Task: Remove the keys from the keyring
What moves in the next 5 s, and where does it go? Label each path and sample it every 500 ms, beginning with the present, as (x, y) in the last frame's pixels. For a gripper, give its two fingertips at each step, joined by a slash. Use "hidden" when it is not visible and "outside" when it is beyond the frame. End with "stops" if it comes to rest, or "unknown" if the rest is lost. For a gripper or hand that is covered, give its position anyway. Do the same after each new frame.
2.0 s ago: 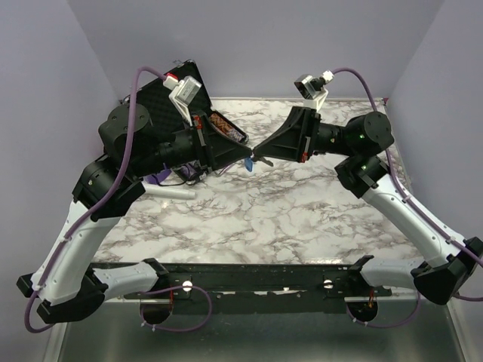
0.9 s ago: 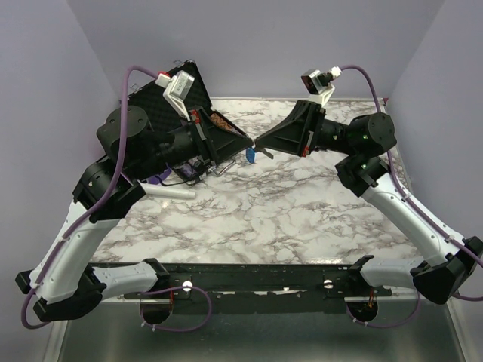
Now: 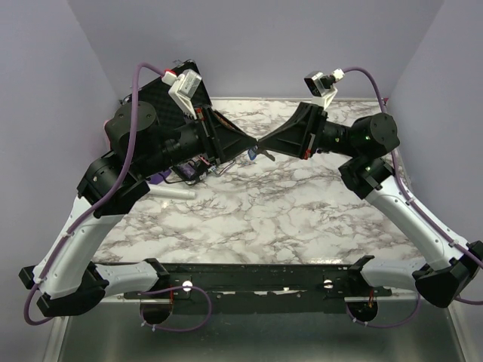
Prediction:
blue key tag: (252, 154) (250, 158) (252, 228) (253, 259) (253, 259) (253, 259) (253, 259) (253, 259) (253, 259) (253, 233) (250, 216)
small metal key: (266, 155) (266, 158) (265, 158) (266, 160) (275, 168) (292, 188) (293, 191) (292, 192) (292, 194) (295, 192) (303, 186)
robot's left gripper: (251, 136)/(256, 138) (243, 136)/(255, 140) (234, 136)/(247, 141) (230, 150)/(245, 155) (226, 197)/(240, 203) (242, 234)/(254, 243) (250, 252)/(261, 262) (246, 251)/(255, 261) (246, 250)/(253, 257) (247, 227)/(253, 232) (243, 202)/(249, 205)
robot's right gripper: (257, 144)/(257, 144) (258, 146)/(258, 146) (257, 146)/(257, 146) (256, 146)/(256, 146) (281, 166)/(281, 166) (293, 182)/(293, 182) (293, 185)/(293, 185) (292, 186)/(292, 186) (292, 188)/(292, 188) (295, 186)/(295, 186) (305, 180)/(305, 180)

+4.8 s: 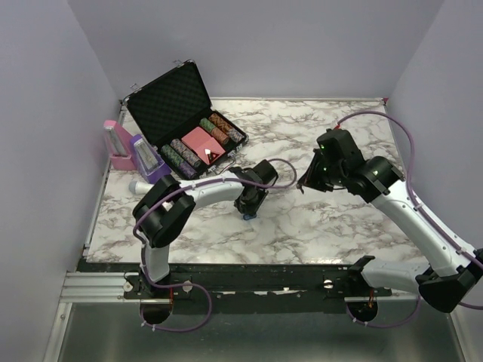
small metal key: (300, 188) (307, 184) (308, 187) (305, 191) (294, 194) (284, 191) hidden (285, 210) stops
robot's left gripper: (244, 212)/(250, 215) (247, 183)/(255, 187) (229, 165)/(249, 171) (197, 191)/(223, 199) (182, 209)/(207, 213) (173, 210)/(199, 212) (170, 208)/(196, 210) (171, 208)/(197, 210) (172, 208)/(198, 210) (179, 208)/(204, 211) (171, 200)/(197, 200)
robot's right gripper: (301, 181)/(301, 181) (308, 176)/(308, 176) (311, 173)/(311, 173) (307, 182)/(307, 182) (294, 196)/(294, 196) (280, 184)/(280, 184) (273, 183)/(283, 184) (272, 181)/(297, 182) (290, 186)/(317, 188) (305, 183)/(330, 190) (320, 185)/(343, 194)

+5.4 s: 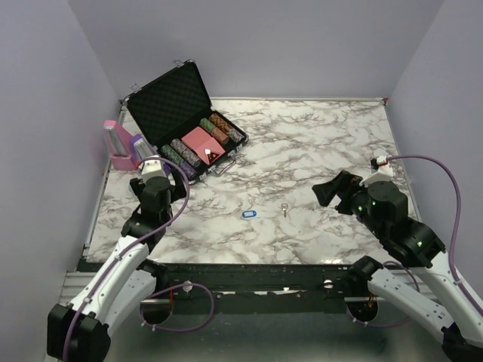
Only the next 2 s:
robot's left gripper: (151, 186)/(176, 180) (136, 182)/(159, 173) (144, 166)/(169, 162) stops
robot's right gripper: (315, 185)/(338, 191) (308, 188)/(330, 194) (302, 185)/(324, 193) (289, 191)/(312, 198) (276, 205)/(298, 208)

